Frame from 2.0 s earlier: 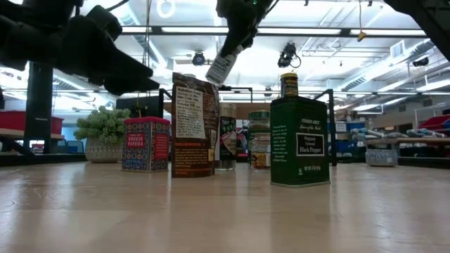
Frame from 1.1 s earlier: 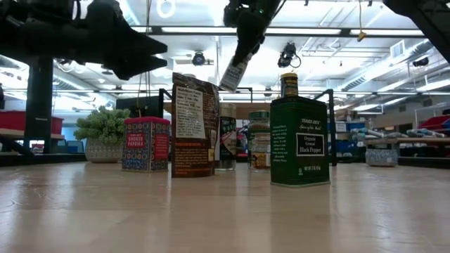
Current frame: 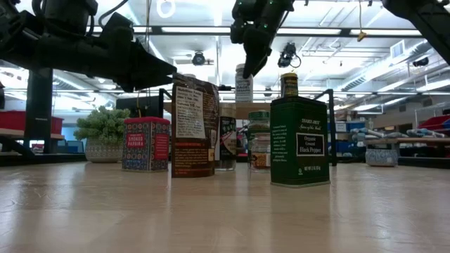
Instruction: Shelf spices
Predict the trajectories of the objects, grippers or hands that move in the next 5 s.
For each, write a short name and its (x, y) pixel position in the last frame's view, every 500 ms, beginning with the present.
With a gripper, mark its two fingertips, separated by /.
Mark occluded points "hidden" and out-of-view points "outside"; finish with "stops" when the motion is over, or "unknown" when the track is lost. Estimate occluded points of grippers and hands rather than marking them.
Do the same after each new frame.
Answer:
white-capped spice bottle: (244, 84) (244, 84) (244, 84) (244, 84) (244, 84) (232, 83) (220, 82) (220, 82) (217, 83) (216, 83) (203, 83)
robot's right gripper: (244, 78)/(245, 82) (245, 60)/(247, 65) (262, 28)/(262, 28) (290, 48)/(290, 48) (269, 86)/(269, 86) (241, 93)/(241, 93) (237, 91)/(237, 91) (227, 96)/(227, 96) (218, 88)/(218, 88) (231, 98)/(231, 98) (210, 97)/(210, 97)

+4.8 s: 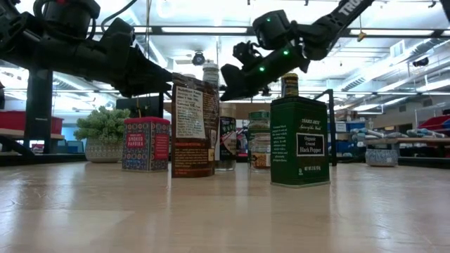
white-capped spice bottle: (210, 83) (191, 84) (188, 84) stops
robot's right gripper: (219, 99)/(219, 99) (197, 98)/(197, 98) (197, 89)/(197, 89) (195, 83)/(195, 83) (198, 81)/(198, 81) (198, 76)/(198, 76) (202, 81)/(202, 81) (181, 71)/(181, 71) (189, 78)/(189, 78) (198, 87)/(198, 87) (203, 85)/(203, 85)

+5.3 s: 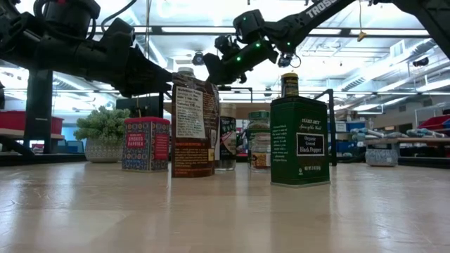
robot's right gripper: (203, 85)/(203, 85) (199, 81)/(199, 81) (197, 79)/(197, 79) (239, 34)/(239, 34) (291, 44)/(291, 44) (221, 49)/(221, 49) (202, 82)/(202, 82) (201, 85)/(201, 85) (199, 84)/(199, 84) (196, 91)/(196, 91) (193, 89)/(193, 89)

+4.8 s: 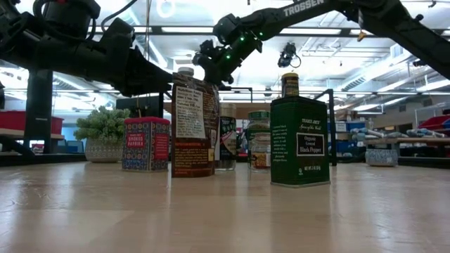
robot's right gripper: (197, 92)/(197, 92) (190, 86)/(190, 86) (187, 83)/(187, 83) (192, 84)/(192, 84) (194, 87)/(194, 87) (194, 90)/(194, 90) (188, 86)/(188, 86) (205, 80)/(205, 80) (241, 52)/(241, 52) (312, 41)/(312, 41) (324, 97)/(324, 97)

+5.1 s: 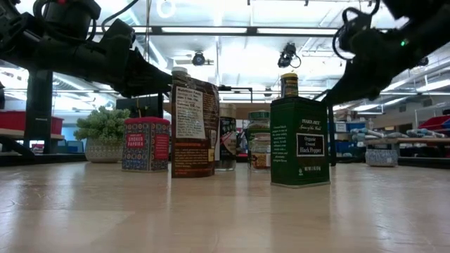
green-capped herb jar: (259, 141) (259, 141) (258, 141) (261, 116) (264, 84) (241, 67) (208, 66) (207, 86) (210, 90) stops
robot's right gripper: (321, 104)/(321, 105) (294, 121)/(302, 124) (266, 130)/(277, 132) (239, 138)/(247, 137) (261, 102)/(264, 104) (239, 40)/(240, 45) (201, 63)/(203, 66) (202, 81)/(204, 84) (201, 86)/(206, 90) (207, 66)/(211, 71) (221, 75)/(221, 76)

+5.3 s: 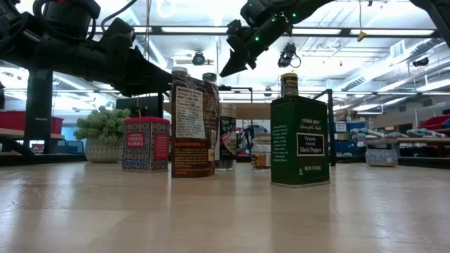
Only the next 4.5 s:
robot's right gripper: (220, 76)/(221, 76) (220, 86)/(220, 86) (217, 99)/(217, 99) (221, 101)/(221, 101) (209, 89)/(209, 89) (215, 95)/(215, 95) (249, 79)/(249, 79) (300, 65)/(300, 65) (276, 64)/(276, 65) (263, 61)/(263, 66)

